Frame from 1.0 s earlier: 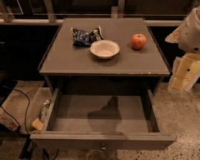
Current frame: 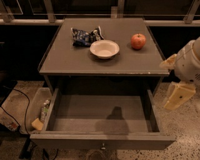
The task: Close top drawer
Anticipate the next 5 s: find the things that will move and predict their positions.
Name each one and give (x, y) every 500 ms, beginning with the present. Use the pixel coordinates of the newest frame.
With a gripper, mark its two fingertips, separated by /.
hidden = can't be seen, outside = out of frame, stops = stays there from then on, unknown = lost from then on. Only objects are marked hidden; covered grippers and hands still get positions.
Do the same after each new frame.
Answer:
robot gripper: (160, 66)/(166, 108) (153, 94)/(155, 109) (152, 100)/(154, 105) (151, 108)/(153, 113) (147, 131)/(149, 136) (143, 148)/(145, 152) (140, 154)/(142, 157) (137, 157)/(139, 159) (136, 153)/(137, 159) (136, 153)/(138, 159) (134, 144)/(141, 159)

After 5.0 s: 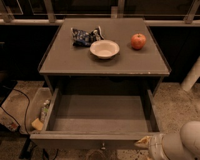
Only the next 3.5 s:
gray wooden drawer: (103, 115) (103, 109) (103, 102) (103, 100) (103, 98) (103, 97) (103, 95) (103, 92)
robot gripper: (134, 144)/(141, 159) (132, 135)/(137, 157) (127, 126)/(128, 147) (125, 122)/(125, 126) (127, 118)/(127, 122) (126, 119)/(127, 122) (126, 113)/(127, 128) (126, 108)/(127, 135)

